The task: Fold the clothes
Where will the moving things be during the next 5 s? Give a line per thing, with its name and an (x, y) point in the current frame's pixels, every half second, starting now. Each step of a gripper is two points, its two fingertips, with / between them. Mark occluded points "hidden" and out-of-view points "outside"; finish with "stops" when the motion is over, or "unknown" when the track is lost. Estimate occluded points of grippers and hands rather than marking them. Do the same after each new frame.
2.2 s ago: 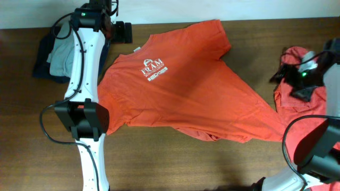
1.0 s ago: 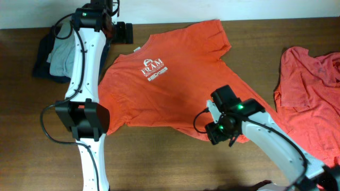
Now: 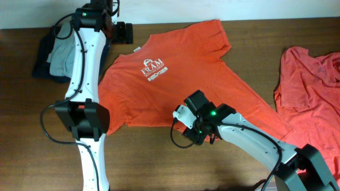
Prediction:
robot's right gripper: (187, 137)/(193, 127) (190, 131)/(193, 124) (193, 121)/(193, 121) (192, 107)/(193, 107) (197, 96)/(199, 92) (196, 92)/(200, 87) (200, 98)/(212, 84) (194, 106)/(206, 99) (198, 117)/(204, 113) (207, 108)/(214, 105) (212, 105)/(219, 103)

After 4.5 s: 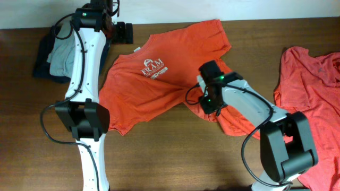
robot's right gripper: (207, 108)/(214, 105) (212, 105)/(219, 103) (207, 103)/(214, 101) (195, 107)/(215, 102) (193, 110)/(205, 107) (196, 107)/(206, 106) stops

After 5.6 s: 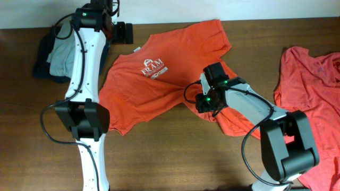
orange T-shirt with white logo: (184, 83) (184, 83) (184, 83) (184, 84) (184, 86) (185, 90) (186, 92) (186, 93) (187, 94) (187, 97) (188, 98)
robot's right gripper: (196, 108)/(206, 106) (199, 108)/(205, 107) (203, 111)/(203, 111) (206, 119)/(206, 119) (203, 141)/(203, 141) (212, 159)/(212, 159) (216, 163)/(217, 163) (219, 165)/(219, 165) (222, 167)/(222, 167) (226, 179)/(227, 179) (227, 186)/(227, 186)

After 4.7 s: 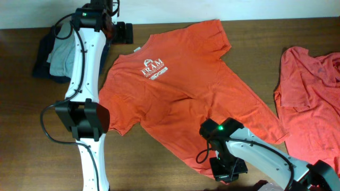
robot's left gripper: (104, 39)/(130, 38) (104, 39)/(130, 38) (104, 39)/(130, 38) (104, 39)/(130, 38) (104, 39)/(130, 38) (104, 40)/(130, 38) (119, 62)/(119, 62) (113, 81)/(113, 81) (113, 89)/(113, 89) (98, 102)/(98, 102) (94, 102)/(94, 102)
robot's right gripper: (226, 183)/(227, 183) (223, 187)/(229, 186) (215, 181)/(230, 179) (212, 134)/(236, 134) (237, 113)/(267, 118) stops

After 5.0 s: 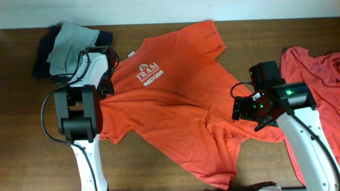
robot's left gripper: (94, 102)/(94, 102) (120, 60)/(120, 60) (107, 59)/(132, 57) (107, 59)/(132, 57) (107, 59)/(133, 57) (113, 46)/(136, 43) (159, 30)/(159, 30) (166, 45)/(166, 45) (175, 49)/(175, 49) (176, 54)/(176, 54) (180, 53)/(180, 53)
robot's right gripper: (237, 113)/(267, 118) (237, 113)/(267, 118) (236, 104)/(265, 110) (239, 99)/(253, 101) (237, 100)/(237, 100) (277, 92)/(287, 96) (286, 92)/(311, 107) stops

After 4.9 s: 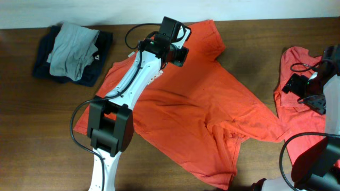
orange T-shirt with white logo: (182, 100) (182, 100) (182, 100) (182, 100) (181, 100) (177, 99) (174, 98) stops
robot's left gripper: (180, 53)/(180, 53) (171, 41)/(171, 41) (168, 42)/(168, 42) (163, 43)/(163, 43) (155, 46)/(155, 46) (138, 46)/(138, 46) (132, 46)/(132, 46) (129, 26)/(135, 26) (101, 23)/(130, 21) stops
robot's right gripper: (286, 92)/(310, 107) (286, 92)/(310, 107) (286, 92)/(310, 107) (286, 92)/(310, 107) (286, 92)/(310, 107) (286, 92)/(310, 107) (286, 92)/(310, 107) (286, 91)/(311, 106) (277, 73)/(291, 83) (248, 82)/(248, 82) (239, 94)/(239, 94)

